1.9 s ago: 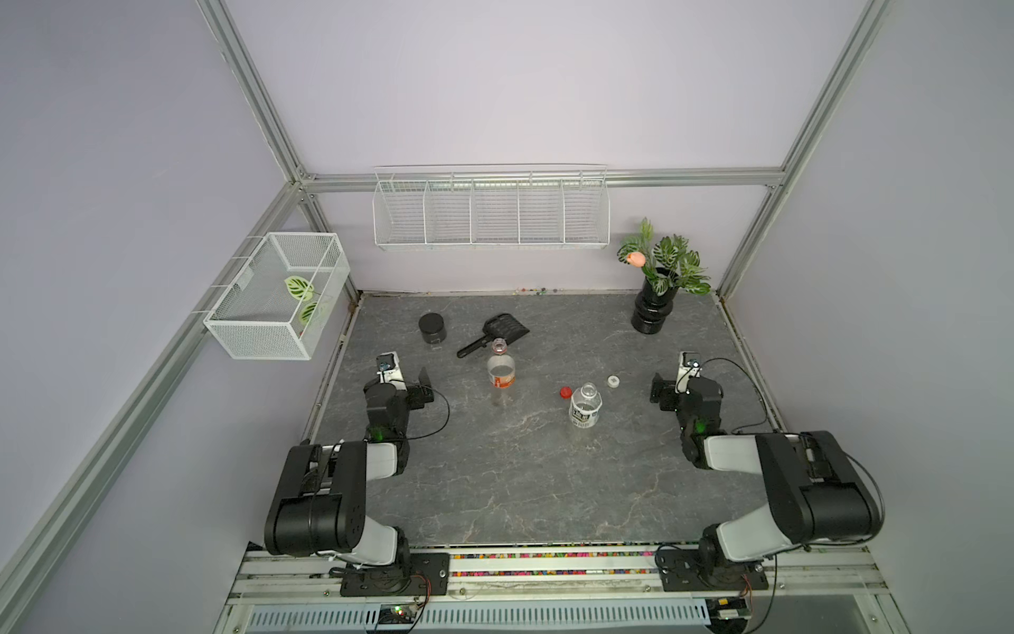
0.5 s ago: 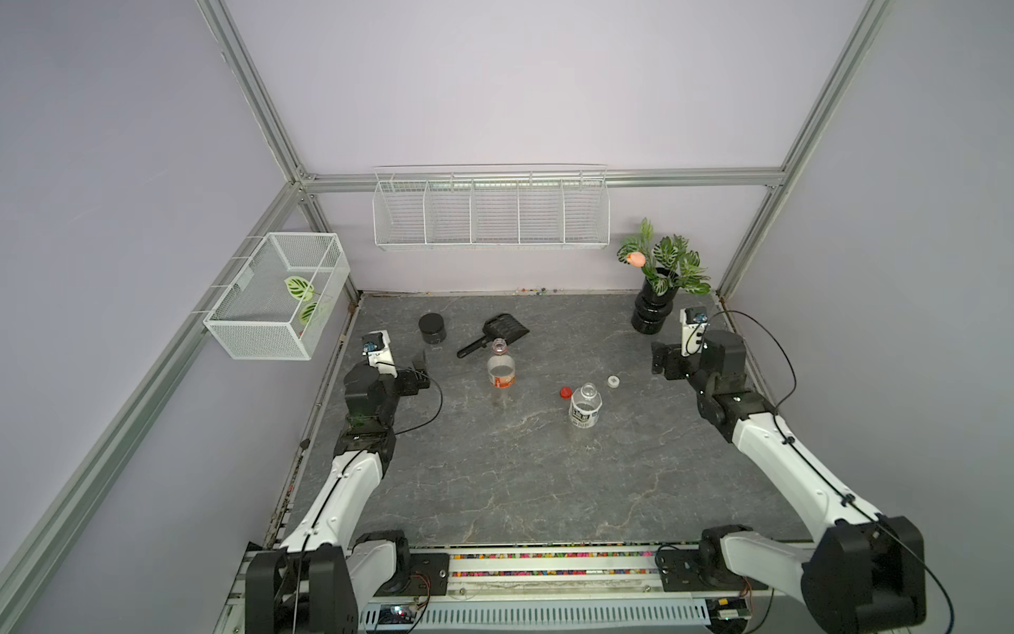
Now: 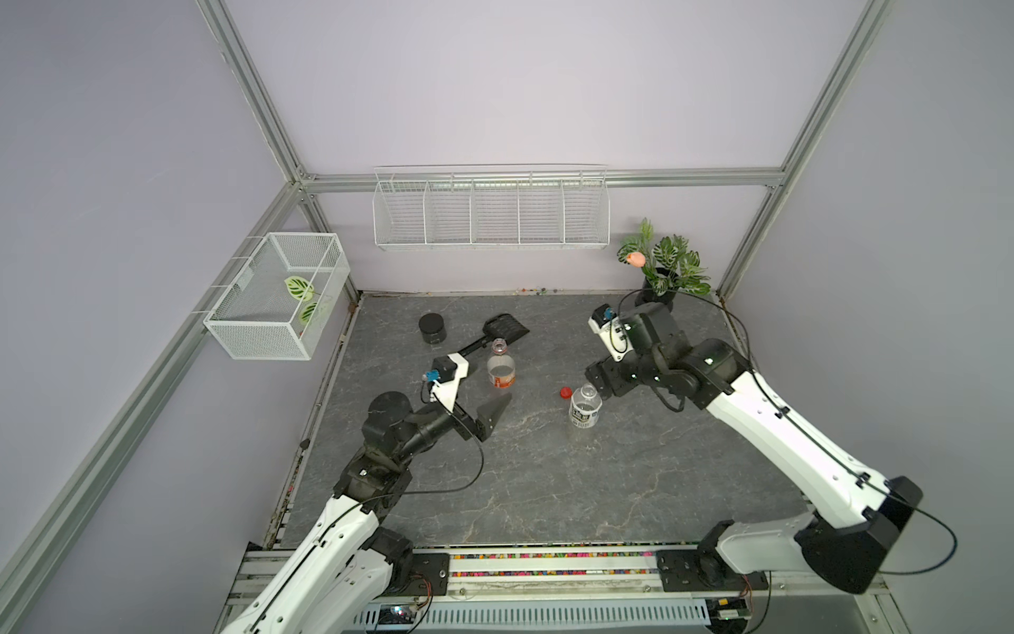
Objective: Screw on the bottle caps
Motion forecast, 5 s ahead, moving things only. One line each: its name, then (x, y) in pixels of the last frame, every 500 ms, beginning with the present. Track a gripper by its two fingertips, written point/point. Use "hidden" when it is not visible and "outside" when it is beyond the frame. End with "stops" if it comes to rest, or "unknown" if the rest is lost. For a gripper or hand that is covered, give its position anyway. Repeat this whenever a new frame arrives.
robot's left gripper: (475, 364)/(508, 392) (519, 383)/(544, 416) (528, 387)/(551, 424) (548, 390)/(567, 431) (568, 383)/(584, 425) (577, 387)/(590, 427) (580, 392)/(589, 422) stops
robot's right gripper: (588, 374)/(621, 353) (582, 394)/(605, 377) (580, 395)/(594, 386) (583, 394)/(594, 387) (581, 397)/(592, 389) (581, 398)/(593, 390) (580, 396)/(592, 389) (581, 374)/(608, 361) (616, 384)/(644, 380) (608, 383)/(628, 383) (604, 380)/(621, 380)

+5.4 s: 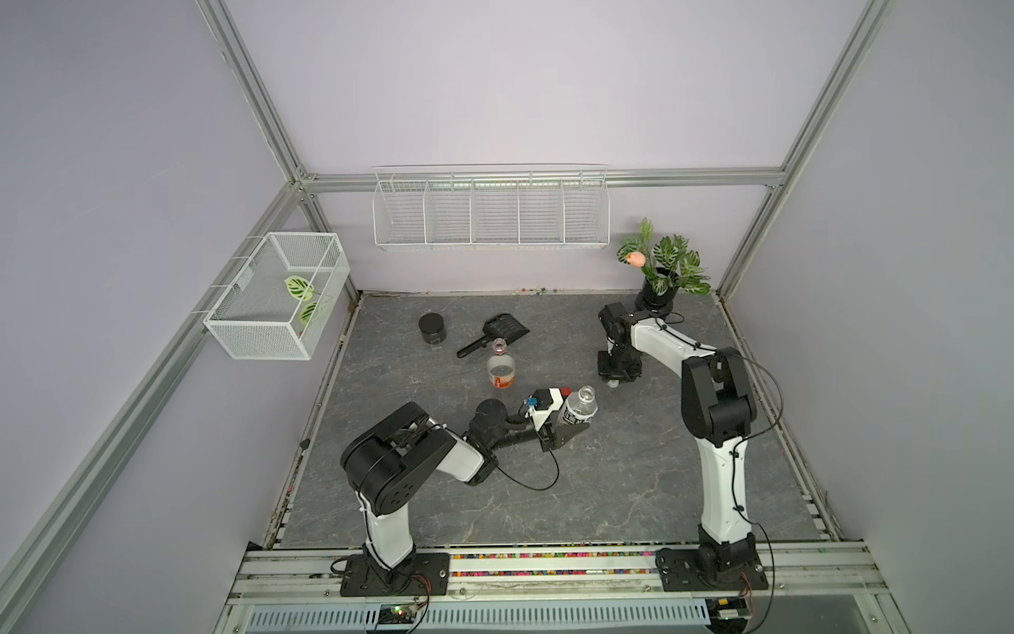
white bottle cap: (613, 382) (617, 388) (610, 385) hidden hidden hidden hidden hidden (589, 398) stops
robot's right gripper: (605, 380)/(618, 381) (611, 390)/(622, 389) (608, 376)/(619, 373) (588, 392)/(599, 385) (585, 399)/(596, 393) (582, 396)/(593, 390) (581, 396)/(592, 390) (575, 402)/(593, 393) (582, 393)/(603, 384) (593, 392)/(603, 389) (587, 393)/(595, 391)

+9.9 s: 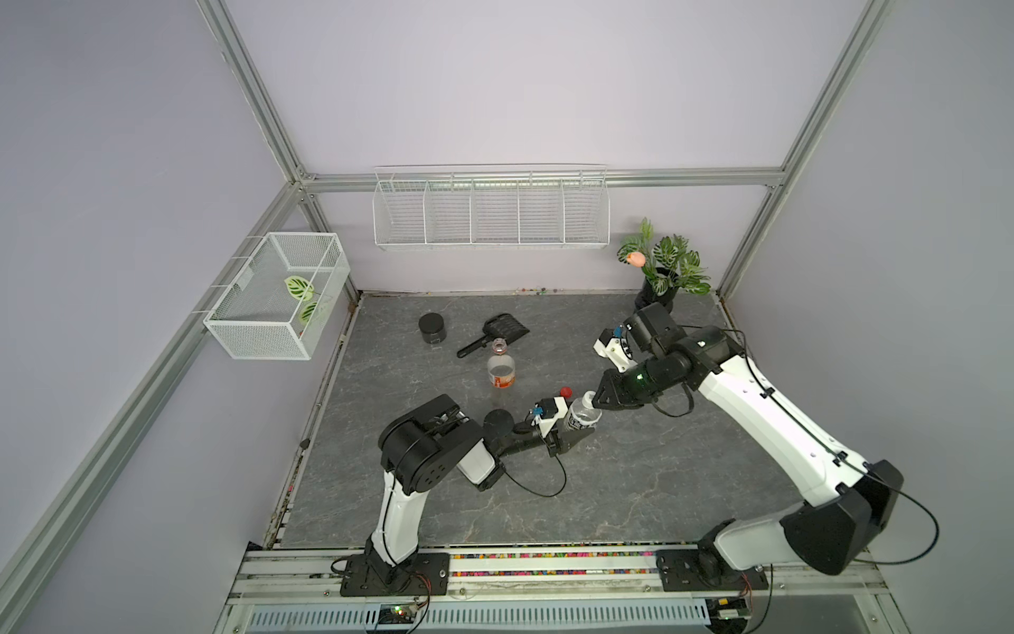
robot's right gripper: (593, 405)/(600, 405) (592, 381)/(601, 381) (587, 388)/(595, 388) (593, 394)/(597, 394) (593, 416)/(599, 415) (601, 395)/(617, 385) (590, 405)/(604, 390) (589, 407)/(599, 397) (589, 407)/(600, 402) (587, 397)/(595, 400) (593, 403)/(611, 388)

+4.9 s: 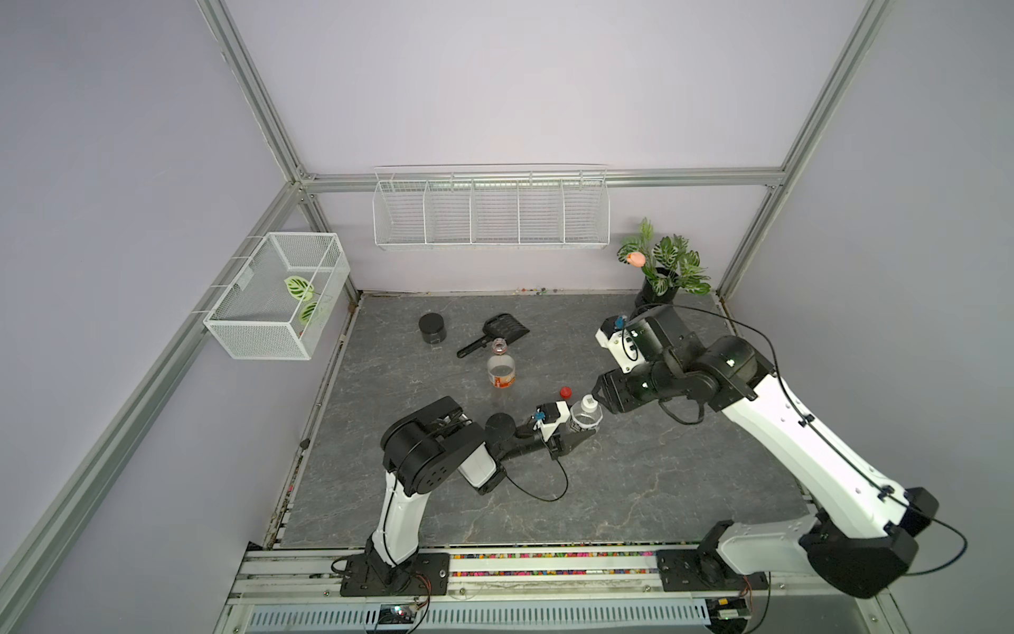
robot's right gripper: (593, 395)/(615, 386) (607, 418)/(612, 390) (594, 416)/(594, 393) (591, 416)/(591, 400) (590, 411)/(597, 400) (585, 400)/(598, 404) (595, 409)/(611, 395) (601, 423)/(601, 400) (599, 423)/(598, 410) (595, 417)/(602, 407) (590, 406)/(604, 407)

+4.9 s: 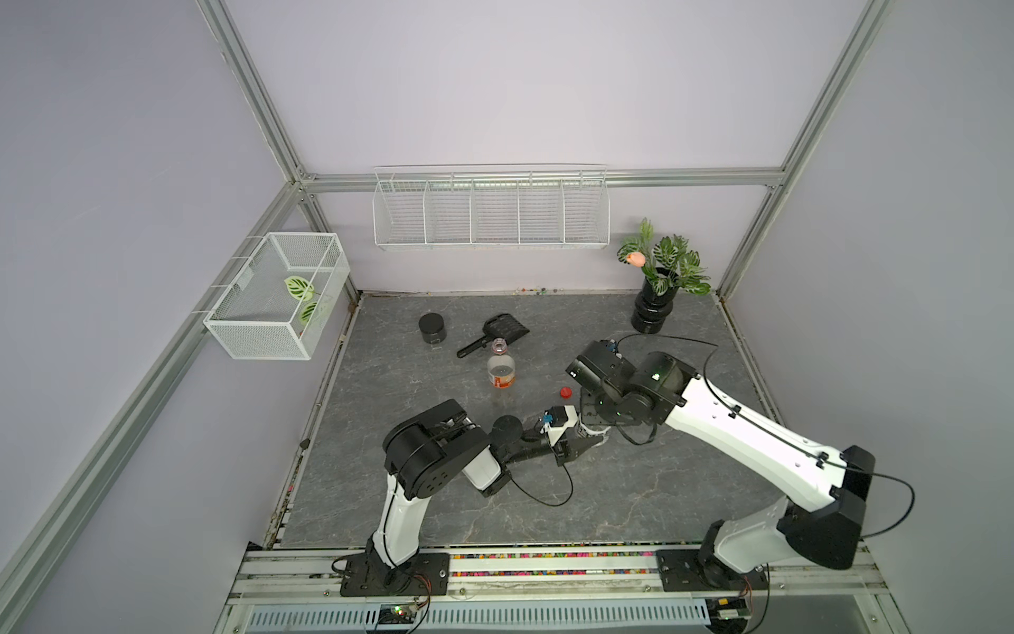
robot's right gripper: (590, 408)/(604, 409) (589, 393)/(616, 382) (600, 416)/(606, 389) (601, 424)/(601, 406) (597, 420)/(601, 408) (591, 414)/(605, 413) (597, 392)/(624, 378) (605, 417)/(610, 391) (603, 425)/(602, 405) stops

